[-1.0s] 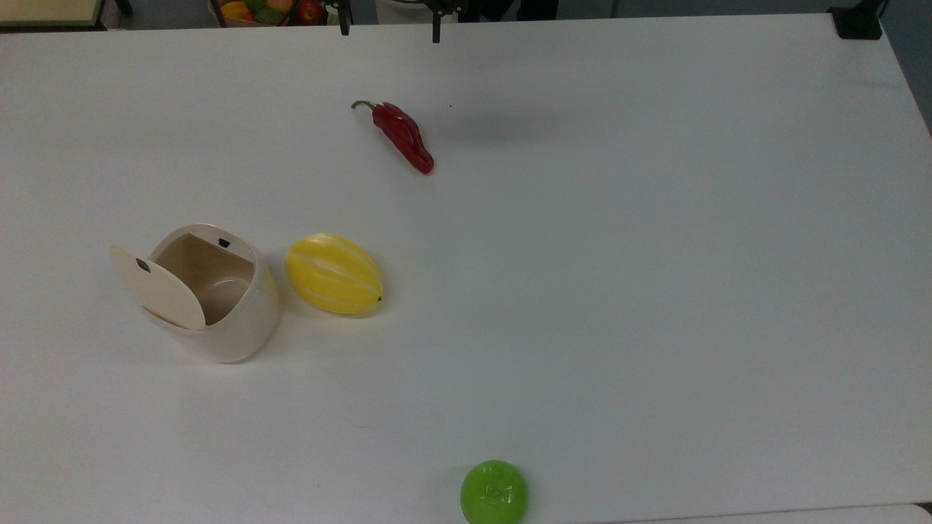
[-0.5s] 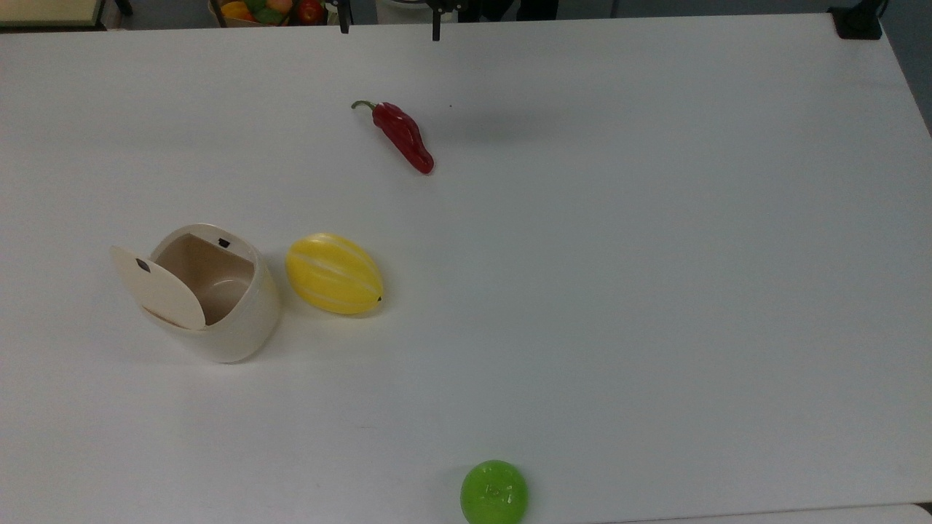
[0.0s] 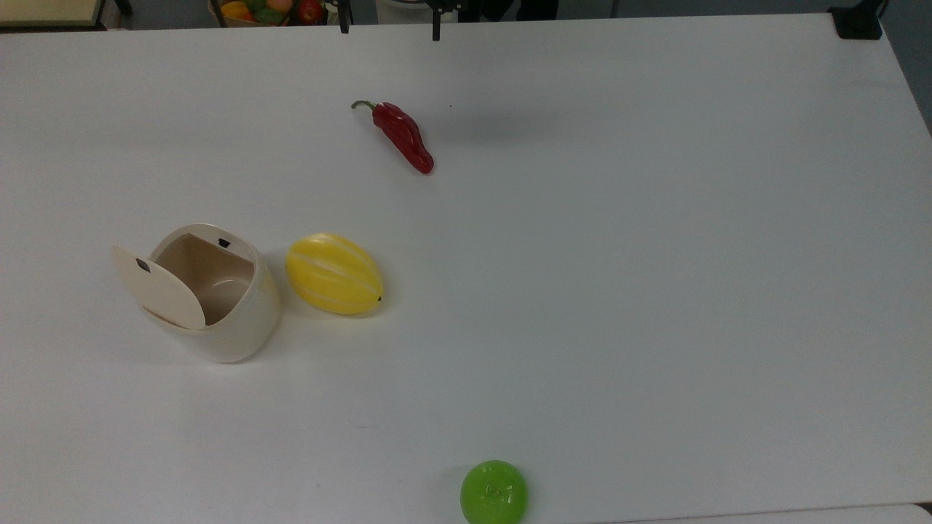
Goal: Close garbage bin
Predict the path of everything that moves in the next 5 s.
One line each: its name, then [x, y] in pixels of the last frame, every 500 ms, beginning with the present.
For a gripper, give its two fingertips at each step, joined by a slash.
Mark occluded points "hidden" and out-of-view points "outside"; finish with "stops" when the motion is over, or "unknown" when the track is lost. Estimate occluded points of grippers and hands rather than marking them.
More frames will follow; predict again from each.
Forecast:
gripper: [350, 32]/[432, 39] [355, 36]/[427, 41] [389, 45]/[391, 45] [376, 45]/[377, 45] [299, 74]/[300, 74] [203, 161]/[203, 161] [130, 218]/[130, 218] [97, 244]/[97, 245] [107, 266]/[107, 266] [110, 267]/[111, 267] [136, 260]/[136, 260]

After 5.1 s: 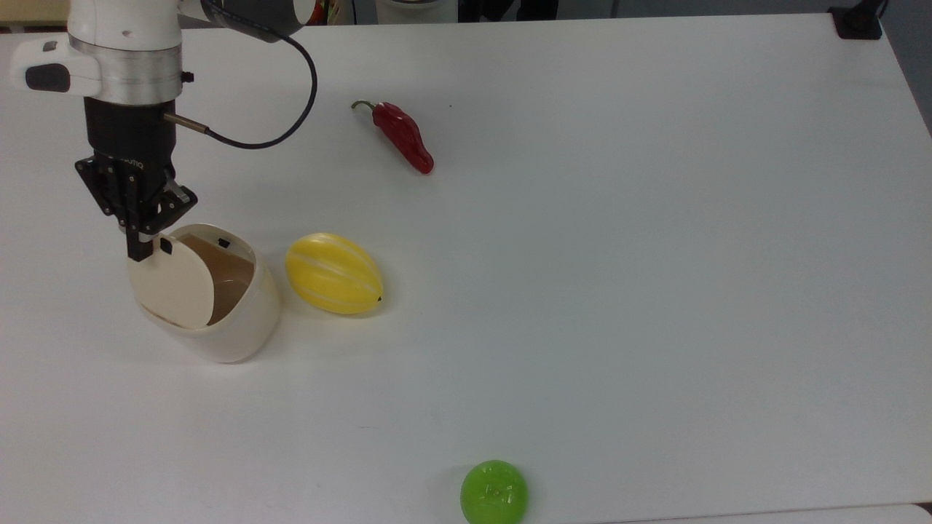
gripper: [140, 258]/[141, 259] [173, 250]/[173, 250] [204, 248]/[204, 248] [209, 250]/[209, 250] [213, 252]/[213, 253] [217, 253]/[217, 254] [217, 253]/[217, 254] [215, 253]/[215, 254] [251, 214]/[252, 214] [366, 138]/[366, 138] [414, 40]/[416, 40]

